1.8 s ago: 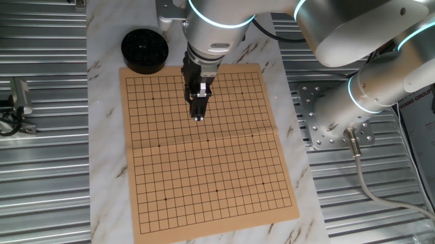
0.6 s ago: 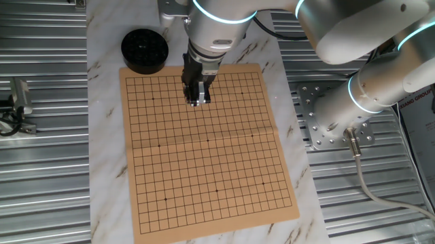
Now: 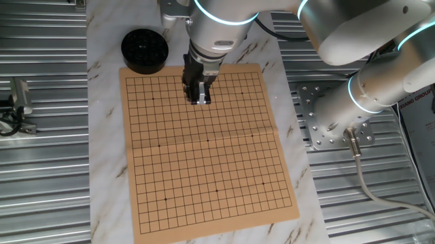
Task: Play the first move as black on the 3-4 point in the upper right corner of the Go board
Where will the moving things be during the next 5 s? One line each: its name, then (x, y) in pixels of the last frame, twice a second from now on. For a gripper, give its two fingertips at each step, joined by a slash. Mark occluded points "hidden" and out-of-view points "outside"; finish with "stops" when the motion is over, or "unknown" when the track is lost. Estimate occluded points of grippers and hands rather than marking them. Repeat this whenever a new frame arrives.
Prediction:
gripper: (189, 98)/(189, 98) (189, 98)/(189, 98) (189, 98)/(189, 98) (189, 98)/(189, 98) (188, 97)/(188, 97) (185, 86)/(185, 86) (182, 70)/(182, 70) (167, 57)/(167, 57) (160, 54)/(160, 54) (161, 48)/(161, 48) (156, 47)/(156, 47)

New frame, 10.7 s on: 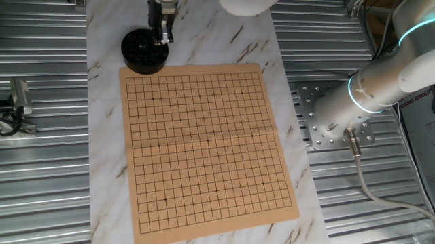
gripper: (157, 43)/(157, 43) (152, 41)/(152, 41) (147, 41)/(147, 41) (145, 43)/(145, 43) (142, 43)/(142, 43) (141, 44)/(141, 44) (138, 47)/(138, 47) stops

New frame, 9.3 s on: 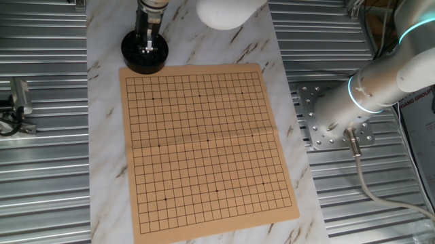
black Go stone: (146, 52) (147, 50) (147, 48) (148, 47) (150, 47) (147, 49) (144, 55) (143, 64) (145, 70) (146, 75) (145, 79)
gripper: (142, 51)/(141, 50) (142, 50)/(142, 49) (143, 47)/(143, 46) (144, 47)/(144, 46) (147, 47)/(147, 46) (144, 49)/(144, 48) (141, 55)/(140, 54) (140, 64)/(140, 63) (140, 69)/(140, 68) (143, 74)/(143, 73) (142, 78)/(142, 77)

